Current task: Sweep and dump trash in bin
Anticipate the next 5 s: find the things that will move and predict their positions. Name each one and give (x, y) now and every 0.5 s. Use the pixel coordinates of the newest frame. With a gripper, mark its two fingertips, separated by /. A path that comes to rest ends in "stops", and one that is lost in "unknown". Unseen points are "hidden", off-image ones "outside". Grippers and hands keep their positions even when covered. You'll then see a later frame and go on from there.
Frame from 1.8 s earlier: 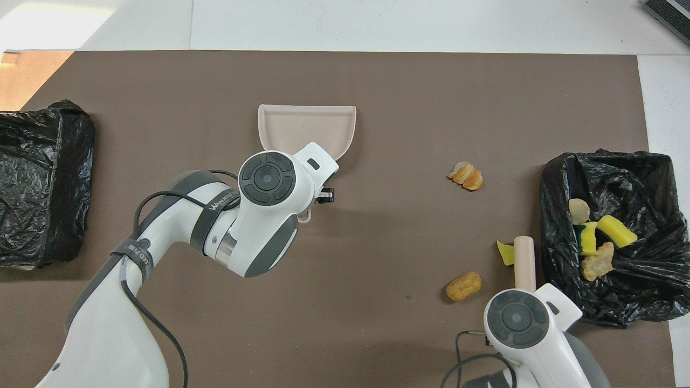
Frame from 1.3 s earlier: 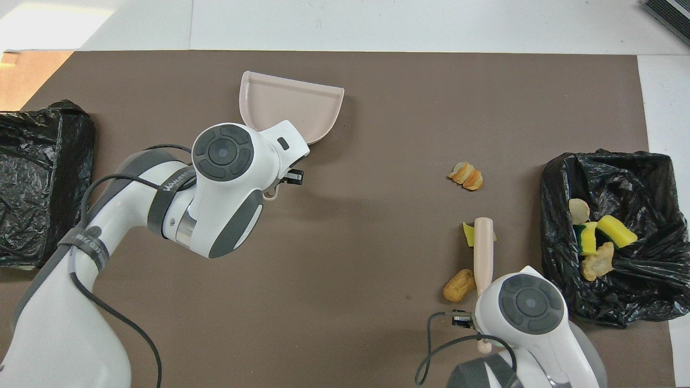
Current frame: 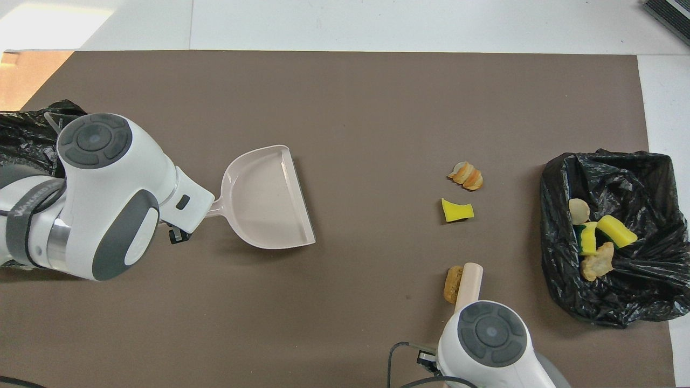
beige dustpan: (257, 199) (279, 218) (301, 236) (304, 237) (317, 247) (317, 247) (319, 247) (325, 249) (330, 249) (336, 254) (336, 254)
beige hand brush: (461, 328) (442, 301) (426, 278) (467, 319) (466, 317) (422, 272) (455, 227) (505, 197) (522, 193) (491, 210) (426, 240)
striped croissant piece: (466, 176) (466, 176) (466, 176) (466, 176) (466, 176) (466, 176) (466, 176) (466, 176) (465, 176) (448, 181) (392, 203)
yellow sponge piece: (457, 210) (457, 210) (457, 210) (457, 210) (457, 210) (457, 210) (457, 210) (457, 210) (457, 210) (451, 212) (398, 231)
brown nugget: (454, 285) hidden hidden (454, 285) (450, 283) (406, 262) (393, 257) stops
robot's left gripper: (189, 221)/(185, 207) (224, 241)/(223, 227) (240, 246)/(239, 232) (242, 247)/(241, 233) (255, 258)/(255, 244) (255, 259)/(255, 245) (256, 259)/(255, 245) (261, 265)/(260, 251) (266, 269)/(264, 255) (273, 279)/(270, 265) (273, 279)/(270, 265)
robot's right gripper: (459, 377)/(446, 372) (438, 339)/(426, 335) (422, 321)/(409, 317) (467, 376)/(453, 370) (464, 364)/(451, 359) (416, 311)/(404, 308) (458, 271)/(445, 270) (533, 236)/(522, 240) (551, 225)/(540, 230) (517, 241)/(507, 246) (448, 279)/(437, 282)

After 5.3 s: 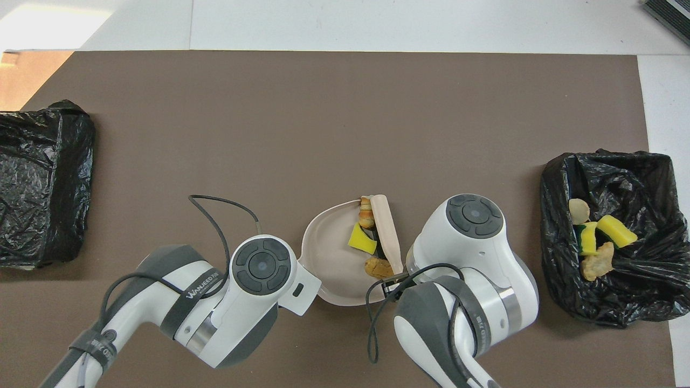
beige dustpan: (336, 254) (327, 240) (329, 247) (331, 255) (333, 262) (335, 261) (325, 239) (291, 216) (192, 193) (92, 178) (21, 197)
beige hand brush: (391, 255) (363, 267) (398, 268) (437, 269) (466, 272) (401, 282) (383, 273) (401, 262) (366, 302) (334, 338) (331, 338)
striped croissant piece: (367, 212) (326, 213) (325, 222) (326, 230) (326, 238) (326, 237) (318, 216) (288, 192) (200, 166) (108, 148) (21, 164)
yellow sponge piece: (362, 239) (333, 249) (331, 258) (332, 267) (332, 275) (330, 274) (316, 254) (281, 232) (187, 212) (89, 198) hidden
brown nugget: (379, 267) (382, 258) (390, 257) (399, 257) (407, 257) (371, 258) (333, 242) (300, 220) (207, 198) (110, 183) (21, 202)
robot's left gripper: (272, 279)/(269, 266) (268, 267)/(265, 254) (260, 255)/(258, 242) (267, 269)/(266, 255) (269, 284)/(267, 270) (270, 286)/(267, 272) (258, 256)/(256, 242) (226, 232)/(225, 219) (142, 198)/(142, 182) outside/(1, 171) outside
robot's right gripper: (414, 294)/(403, 297) (386, 308)/(375, 311) (396, 309)/(384, 312) (476, 298)/(464, 299) (485, 315)/(473, 316) (406, 327)/(395, 329) (390, 321)/(379, 323) (422, 307)/(409, 308) (380, 360)/(367, 361) (341, 387)/(329, 387) outside

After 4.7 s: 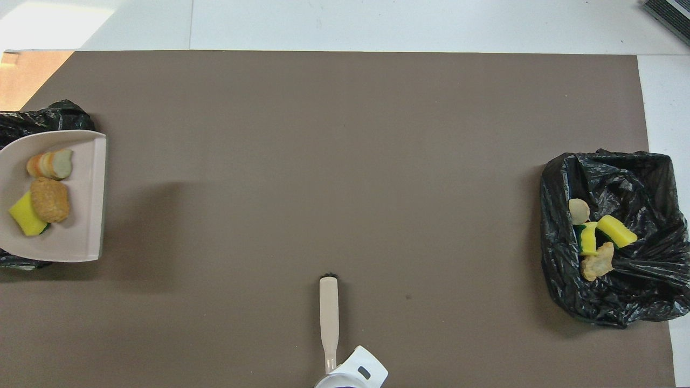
beige dustpan: (39, 196) (9, 198) hidden hidden hidden hidden (19, 156) (86, 134) (190, 128) (276, 137) (316, 158)
striped croissant piece: (50, 164) (0, 164) hidden (11, 152) (28, 148) (28, 148) hidden hidden hidden (28, 148) (28, 148)
brown nugget: (50, 199) (0, 204) hidden (9, 195) (10, 195) (10, 195) hidden (10, 195) stops
robot's left gripper: outside outside outside outside outside outside outside outside (146, 177)/(134, 168) (268, 197)/(254, 195) (337, 216)/(323, 217)
robot's right gripper: outside (343, 383)/(329, 384) (378, 348)/(334, 343) (441, 301)/(393, 287) (513, 260)/(459, 250) (520, 249)/(465, 239) (523, 247)/(468, 238) (538, 241)/(483, 233) (577, 213)/(516, 207) (609, 198)/(546, 190) (642, 207)/(579, 202)

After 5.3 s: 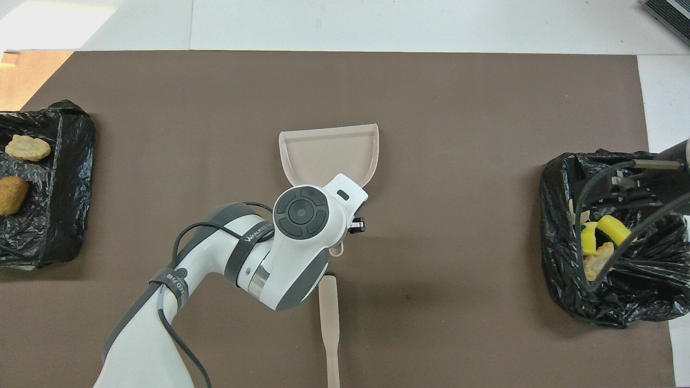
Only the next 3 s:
robot's left gripper: (343, 229)/(329, 230) (327, 200)/(286, 208) (255, 159)/(214, 171) (196, 148)/(154, 155) (126, 150)/(82, 148) (80, 158)/(27, 153) (114, 192)/(58, 184)
robot's right gripper: (642, 212)/(578, 206) (652, 212)/(588, 204) (650, 212)/(587, 204) (650, 211)/(587, 203) (653, 211)/(590, 203) stops

